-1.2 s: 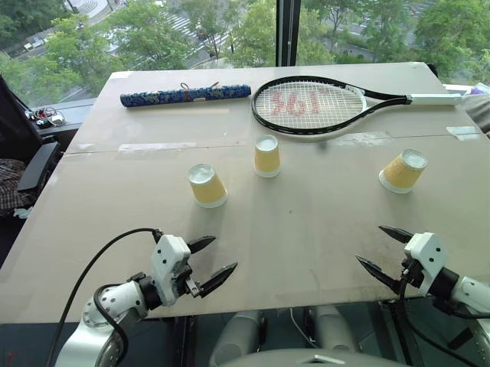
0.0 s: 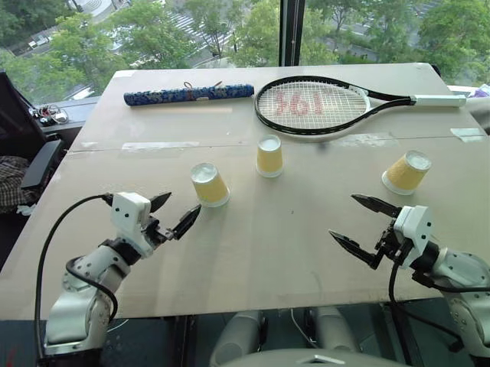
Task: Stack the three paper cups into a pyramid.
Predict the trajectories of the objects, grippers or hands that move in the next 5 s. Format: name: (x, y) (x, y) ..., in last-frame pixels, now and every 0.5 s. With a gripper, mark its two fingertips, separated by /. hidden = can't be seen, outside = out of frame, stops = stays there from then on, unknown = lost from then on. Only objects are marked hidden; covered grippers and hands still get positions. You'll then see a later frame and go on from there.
yellow paper cup: (209, 186) (239, 186) (276, 185) (312, 190) (323, 197) stops
yellow paper cup: (268, 157) (268, 157) (268, 157) (268, 157) (268, 157) (268, 157) (268, 159) (273, 181) (284, 196) stops
left gripper: (171, 192)/(201, 204) (219, 179)/(242, 194) (275, 175)/(289, 191) (319, 177)/(330, 195) (319, 173)/(333, 196) (267, 142)/(286, 161) (266, 146)/(279, 161) (276, 171)/(284, 186) (288, 183)/(296, 201) (288, 180)/(299, 204) (272, 190)/(281, 223)
right gripper: (351, 195)/(328, 230) (358, 206)/(335, 241) (371, 215)/(345, 246) (387, 224)/(358, 253) (396, 226)/(364, 253) (387, 220)/(357, 247) (386, 224)/(356, 251) (388, 224)/(357, 251) (387, 226)/(357, 251) (389, 225)/(358, 251) (414, 199)/(379, 220)

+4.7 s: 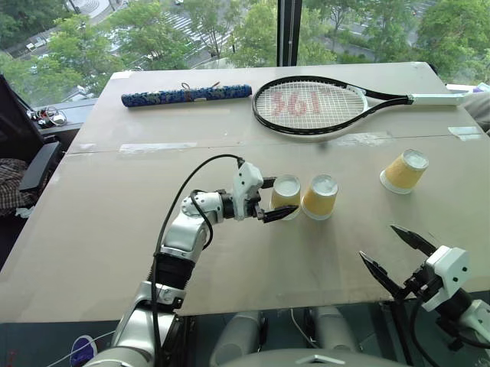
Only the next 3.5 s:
yellow paper cup: (404, 172) (404, 172) (404, 172) (390, 171) (354, 168) (318, 165) (310, 167) (311, 169)
left gripper: (288, 179)/(299, 206) (262, 197)/(268, 235) (251, 203)/(258, 245) (243, 205)/(253, 245) (224, 208)/(236, 245) (205, 212)/(218, 245) (205, 214)/(221, 244) (209, 218)/(230, 242)
right gripper: (390, 225)/(359, 251) (430, 182)/(392, 199) (432, 159)/(401, 167) (401, 154)/(381, 165) (363, 150)/(346, 168) (325, 145)/(312, 171) (329, 147)/(316, 179) (353, 147)/(339, 189)

